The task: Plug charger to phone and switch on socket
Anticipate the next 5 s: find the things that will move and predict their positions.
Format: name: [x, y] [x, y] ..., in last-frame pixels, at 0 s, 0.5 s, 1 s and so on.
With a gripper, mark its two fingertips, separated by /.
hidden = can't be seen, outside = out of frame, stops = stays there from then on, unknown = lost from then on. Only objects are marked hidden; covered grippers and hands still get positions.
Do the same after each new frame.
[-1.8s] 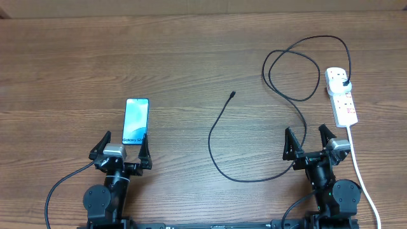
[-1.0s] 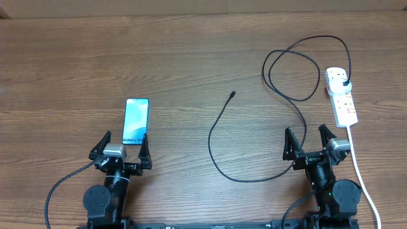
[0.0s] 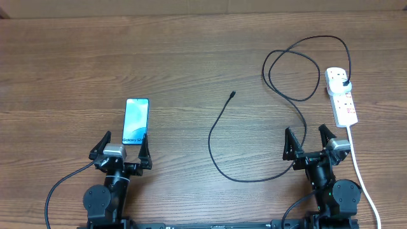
robot's left gripper: [111, 133]/[145, 135] [111, 133]/[145, 135] [111, 133]/[145, 135] [111, 133]/[145, 135] [111, 133]/[145, 135] [111, 133]/[145, 135] [110, 130]/[143, 131] [108, 99]/[142, 101] [115, 80]/[148, 79] [119, 84]/[150, 81] [113, 104]/[144, 99]

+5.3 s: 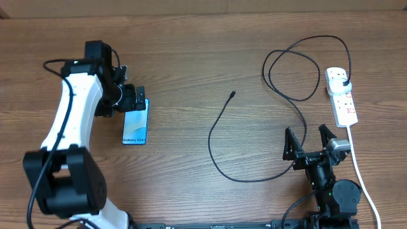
Galaxy phone with blue screen: [136, 122] [136, 122] [136, 122] [136, 122] [136, 122] [136, 122] [136, 122] [148, 125] [151, 125] [153, 126] [156, 127]
robot's left gripper: [115, 112]/[145, 108] [119, 116]/[147, 114] [121, 117]/[149, 116] [121, 114]/[149, 112] [124, 118]/[151, 117] [123, 120]/[150, 120] [122, 123]/[148, 122] [138, 126]/[163, 120] [145, 127]/[172, 126] [146, 123]/[168, 129] [145, 125]/[168, 125]

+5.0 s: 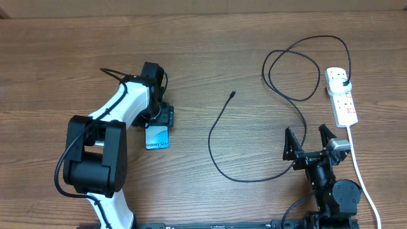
Galaxy phone with blue screen: [156, 127] [158, 128] [158, 128] [158, 128] [158, 128] [158, 128] [159, 124] [167, 115] [188, 113] [198, 110] [206, 104]
robot's left gripper: [145, 125]/[168, 125] [145, 128]/[171, 122] [145, 129]/[171, 120] [144, 132]/[171, 122] [145, 131]/[169, 122] [147, 130]/[167, 123] [147, 129]/[168, 122] [160, 118]/[181, 108] [183, 119]/[200, 104] [195, 116]/[209, 98] [204, 113]/[213, 90]

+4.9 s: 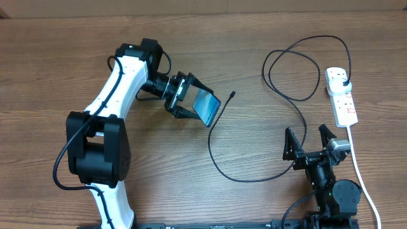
Galaxy phone with blue screen: [205, 106] [209, 97] [207, 91] stops
robot's left gripper: [202, 114]/[212, 92] [209, 107]/[215, 83] [202, 100]/[206, 75] stops
robot's right gripper: [289, 129]/[321, 126] [289, 129]/[321, 126] [289, 129]/[321, 126] [289, 129]/[321, 126] [289, 129]/[321, 126] [289, 129]/[321, 126] [290, 128]/[322, 126] [286, 130]/[313, 129] [286, 127]/[314, 127] [294, 122]/[322, 123] [299, 112]/[323, 114]

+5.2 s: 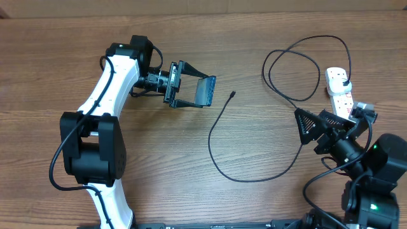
Galaxy phone with blue screen: [205, 91] [198, 98] [191, 105] [192, 110] [198, 114] [202, 114] [205, 113] [210, 114] [228, 113] [254, 84] [270, 56]
robot's left gripper: [202, 102]/[207, 78] [196, 109]/[202, 86] [185, 118]/[193, 97] [185, 119]/[193, 98] [196, 124]/[206, 104] [202, 124]/[211, 104] [205, 123]/[214, 103] [205, 126]/[217, 99] [206, 115]/[222, 89] [226, 76]/[241, 64] [237, 51]/[246, 33]
robot's right gripper: [298, 111]/[321, 112] [283, 113]/[305, 111] [247, 107]/[261, 114] [215, 114]/[227, 120] [212, 112]/[219, 116] [213, 113]/[217, 116] [212, 114]/[214, 115] [214, 115]/[214, 115] [230, 112]/[230, 112] [257, 84]/[257, 84] [273, 57]/[273, 57]

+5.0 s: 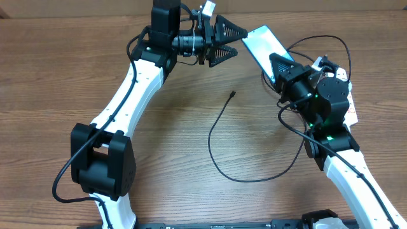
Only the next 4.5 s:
Galaxy phone with blue screen: [270, 56] [259, 54] [248, 53] [246, 53] [243, 54] [232, 57] [216, 62] [204, 67] [193, 71] [193, 70]
robot's left gripper: [237, 51]/[246, 33] [236, 48]/[243, 29] [240, 45]/[244, 34] [242, 49]/[245, 44] [242, 48]/[243, 46] [241, 48]/[241, 48] [200, 67]/[200, 67] [193, 76]/[193, 76] [194, 66]/[194, 66] [194, 64]/[194, 64]
robot's right gripper: [273, 57]/[273, 57] [249, 56]/[249, 56] [247, 55]/[247, 55] [244, 56]/[244, 56] [243, 56]/[243, 56] [237, 56]/[235, 67] [243, 78]/[251, 93] [241, 115]/[253, 123] [245, 86]/[256, 93] [234, 90]/[240, 95]

